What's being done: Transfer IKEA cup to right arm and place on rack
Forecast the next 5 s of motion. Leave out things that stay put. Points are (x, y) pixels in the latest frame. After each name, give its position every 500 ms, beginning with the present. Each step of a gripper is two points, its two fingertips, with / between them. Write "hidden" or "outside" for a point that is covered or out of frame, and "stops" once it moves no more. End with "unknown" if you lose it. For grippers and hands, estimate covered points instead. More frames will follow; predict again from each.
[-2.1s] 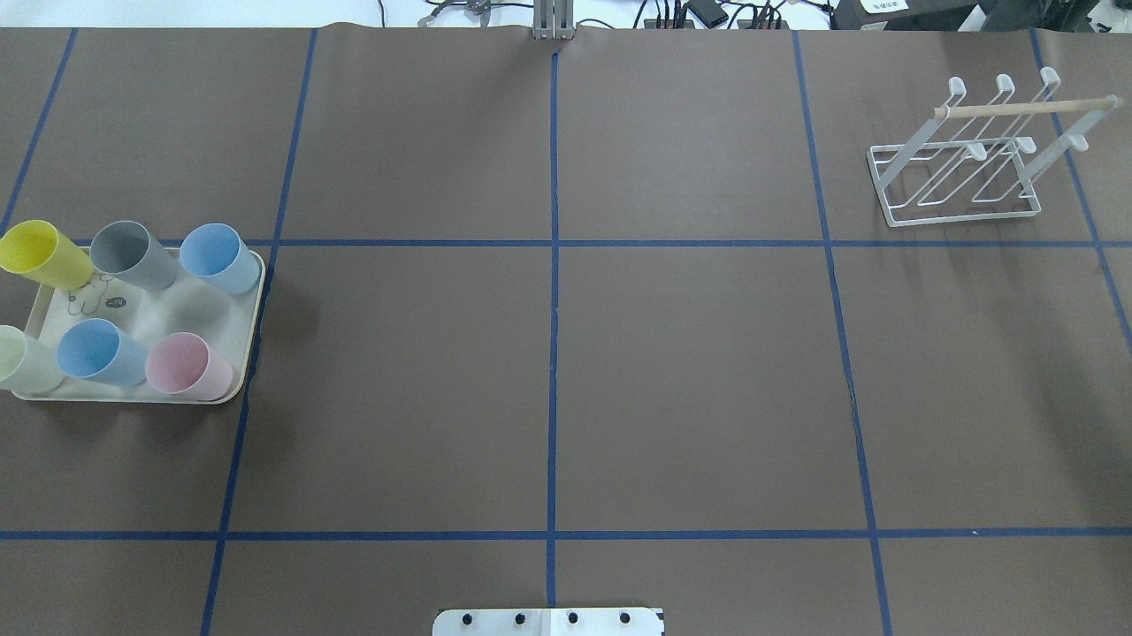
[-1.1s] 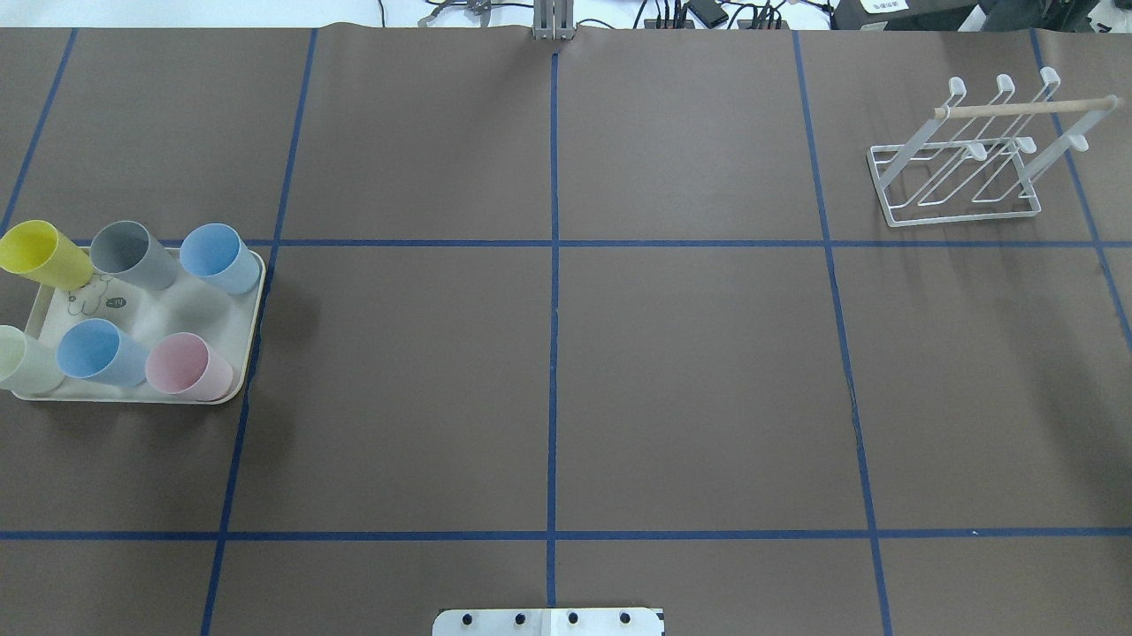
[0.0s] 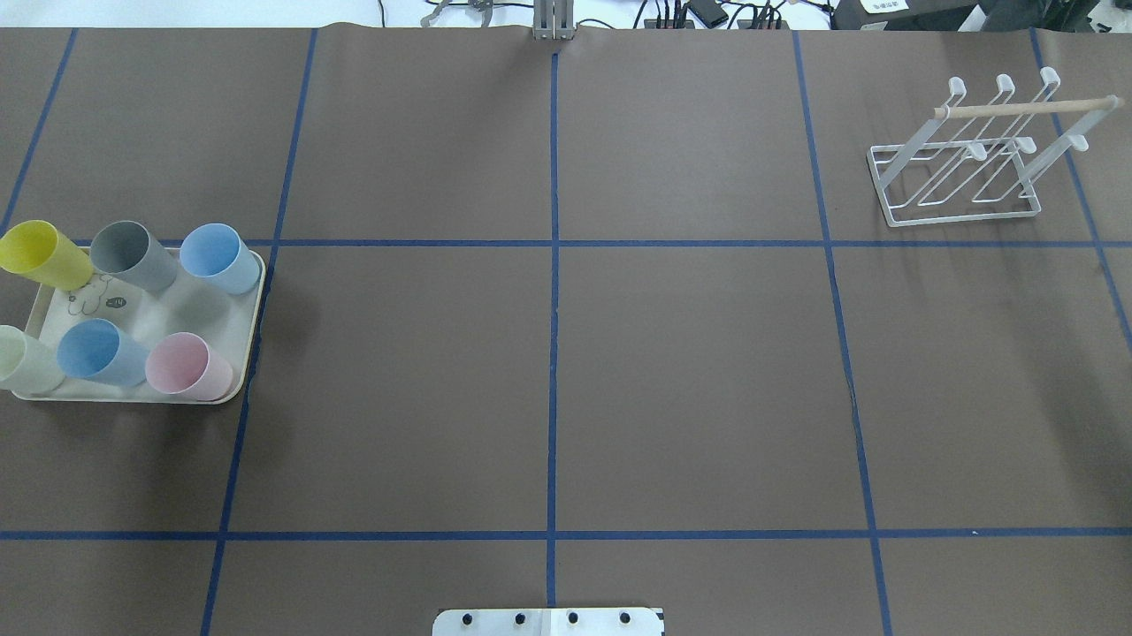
white plastic cup: (23, 362) (23, 362) (23, 362) (19, 360) hidden hidden (103, 173) (212, 199) (402, 243) (469, 234) (509, 185)
robot's left gripper: outside outside outside outside outside outside outside (193, 199)/(195, 199) (376, 251)/(378, 250) (449, 238)/(451, 237) (475, 210)/(476, 209)
robot's right gripper: outside outside outside outside outside (1089, 242)/outside (970, 255)/(1020, 249) (812, 250)/(863, 259) (665, 233)/(722, 259) (601, 201)/(661, 244) (577, 117)/(623, 197)

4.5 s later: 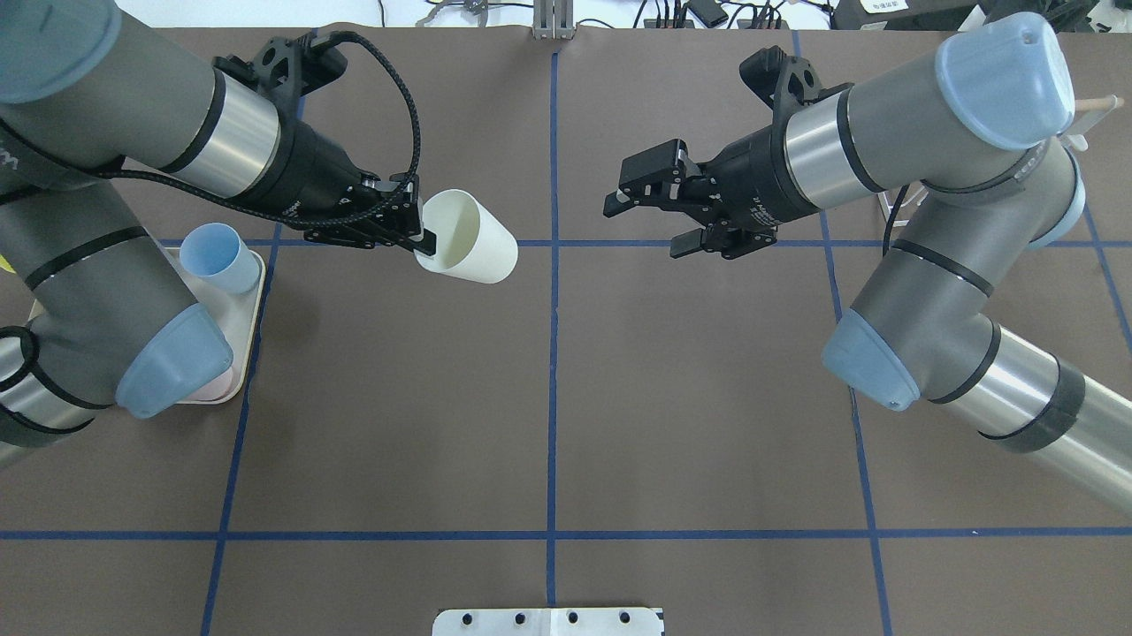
white plastic cup: (467, 237) (507, 188) (516, 127) (530, 83) (549, 76) (566, 84) (577, 91) (580, 94) (578, 93) (616, 99) (731, 119)
robot's left gripper: (446, 240)/(447, 239) (475, 213)/(476, 212) (483, 157)/(483, 155) (497, 125)/(497, 123) (523, 123)/(524, 121) (538, 129)/(538, 127) (546, 135)/(547, 133) (550, 138)/(551, 136) (551, 138)/(552, 134) (539, 161)/(555, 105) (528, 164)/(547, 100)
robot's right gripper: (602, 203)/(662, 245) (578, 124)/(625, 201) (587, 50)/(602, 154) (596, 30)/(596, 140) (596, 30)/(594, 141) (594, 32)/(592, 137) (596, 30)/(593, 139) (601, 34)/(598, 141) (599, 51)/(596, 129) (599, 49)/(596, 128) (668, 55)/(669, 126)

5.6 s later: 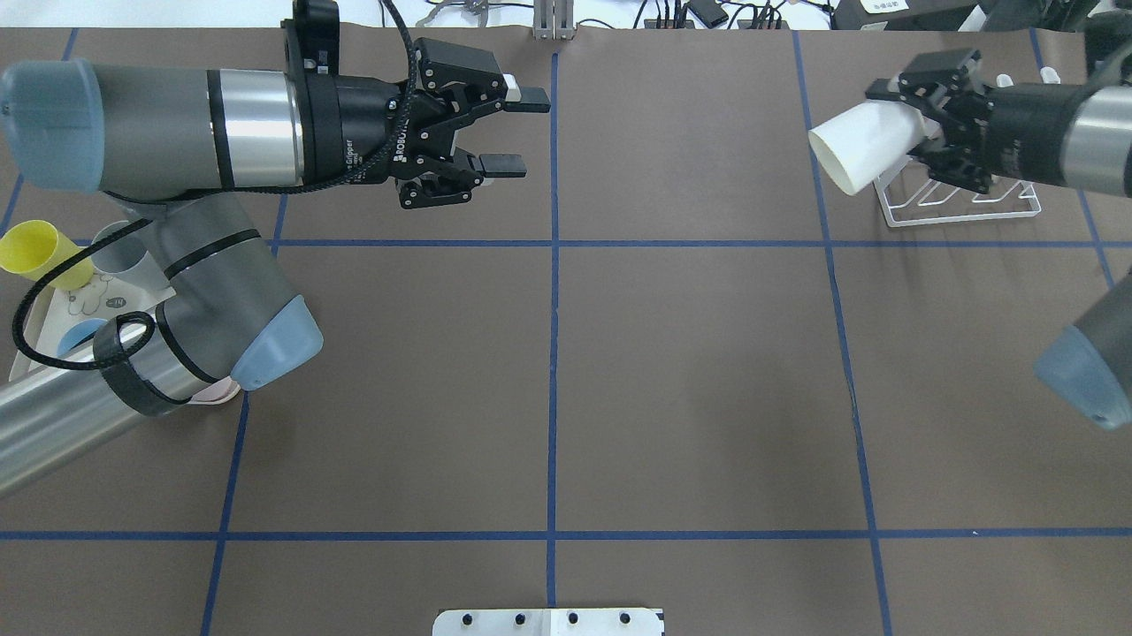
white plastic cup: (867, 143) (938, 145) (1009, 147) (1018, 148) (1008, 151) (1005, 150) (1006, 144) (1000, 139) (991, 137) (991, 142) (989, 148)
robot's right gripper: (897, 99)/(915, 141) (1011, 102)/(1041, 132) (1068, 122)/(1121, 129) (1004, 109)/(1058, 114) (998, 114)/(1050, 119) (991, 115)/(1043, 120) (994, 107)/(1047, 113) (987, 104)/(1039, 109) (979, 102)/(1030, 108) (976, 105)/(1027, 110) (977, 113)/(1027, 119)

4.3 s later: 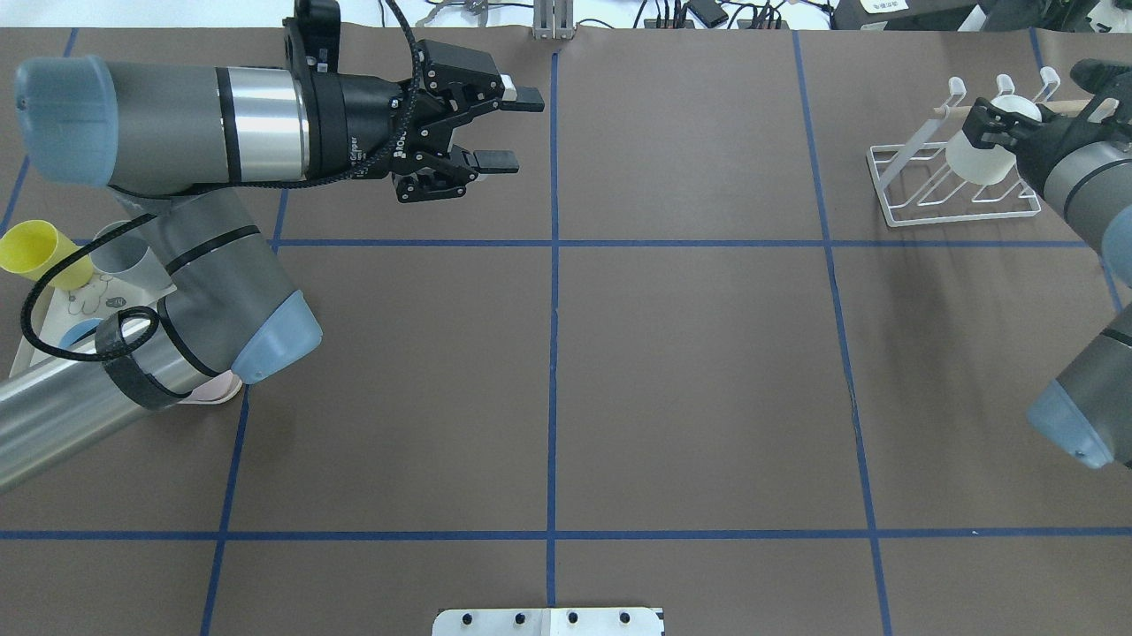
white plastic cup: (992, 140) (990, 146) (978, 157) (960, 170) stops
robot's left gripper: (516, 159)/(539, 104) (517, 159)/(539, 103) (517, 158)/(540, 102) (512, 151)/(534, 93) (375, 146)/(407, 118) (175, 202)/(223, 207) (41, 311)/(93, 324) (38, 349)/(87, 360) (35, 343)/(85, 352) (46, 334)/(94, 339) (56, 342)/(100, 346)
robot's right gripper: (978, 105)/(1029, 111) (977, 111)/(1027, 116) (975, 113)/(1026, 119) (958, 118)/(1029, 127) (946, 156)/(1017, 163) (966, 204)/(1039, 213) stops

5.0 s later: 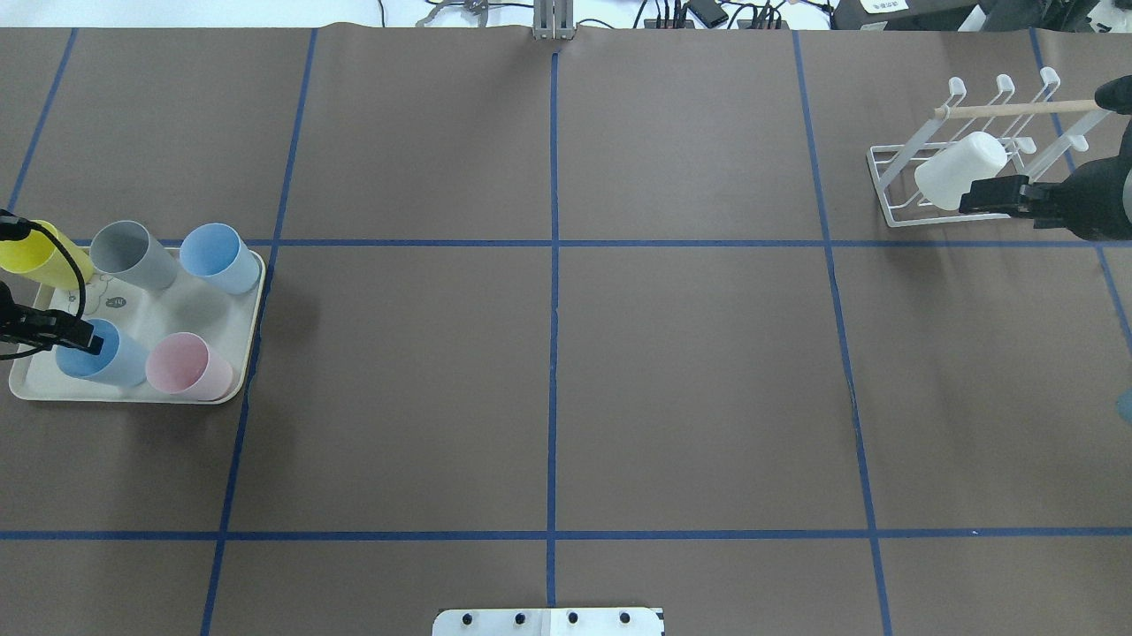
light blue plastic cup: (101, 353) (103, 355) (78, 332) (118, 286) (249, 230) (347, 189) (491, 172) (595, 158) (596, 153) (618, 139) (631, 144)
robot's left gripper: (56, 342)/(99, 346) (70, 347)/(90, 349) (47, 325)/(48, 325) outside (117, 193)/(119, 192) (383, 208)/(384, 207) (544, 194)/(545, 192) (567, 197)/(567, 195) (571, 192)/(571, 189) (590, 179)/(590, 177) (602, 189)/(602, 187)
robot's right gripper: (963, 205)/(1032, 218) (963, 205)/(1032, 218) (963, 204)/(1032, 218) (962, 202)/(1031, 216) (954, 196)/(1023, 209) (910, 190)/(972, 213) (825, 153)/(864, 208) (729, 112)/(747, 199) (694, 89)/(696, 193) (682, 88)/(682, 195) (679, 84)/(677, 192)

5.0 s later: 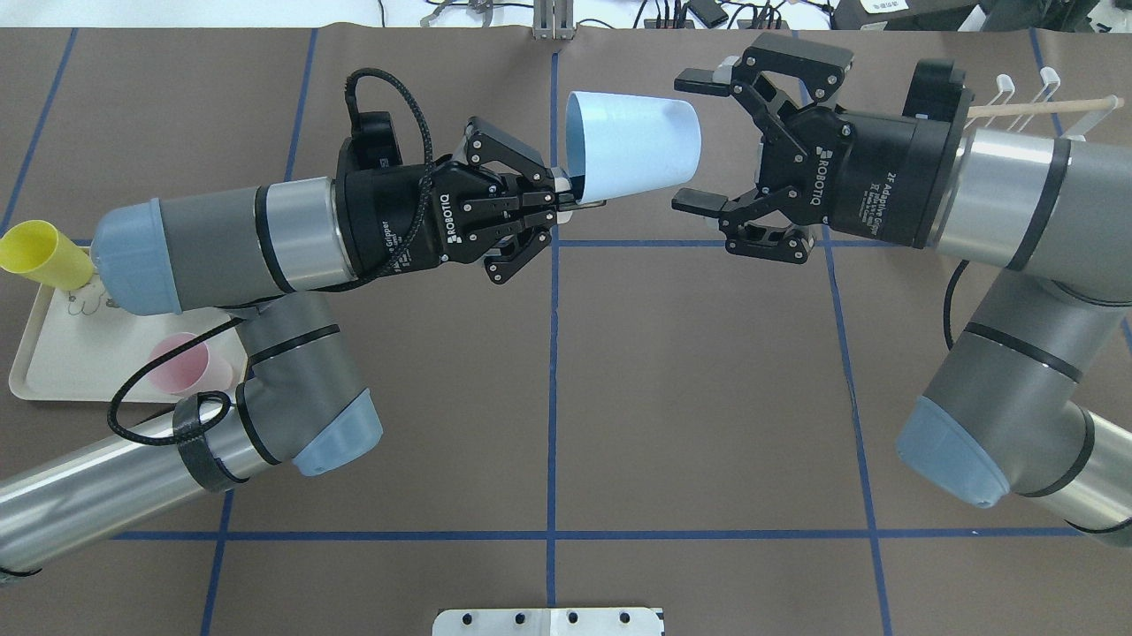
light blue plastic cup: (631, 145) (644, 146) (648, 150) (651, 154) (688, 153) (787, 159) (970, 155) (1101, 157) (1122, 153) (1088, 156) (1064, 162)
robot's left gripper: (603, 189)/(603, 187) (614, 190)/(614, 188) (618, 195)/(618, 193) (621, 198)/(621, 195) (620, 223)/(621, 159) (603, 220)/(603, 140) (599, 220)/(601, 143) (597, 220)/(599, 145) stops
robot's right gripper: (679, 85)/(677, 192) (676, 87)/(672, 195) (672, 87)/(668, 194) (667, 92)/(663, 187) (665, 98)/(660, 177) (755, 112)/(754, 182) (970, 110)/(978, 158) (1112, 122)/outside outside (1078, 131)/(1123, 145) (1057, 137)/(1101, 150)

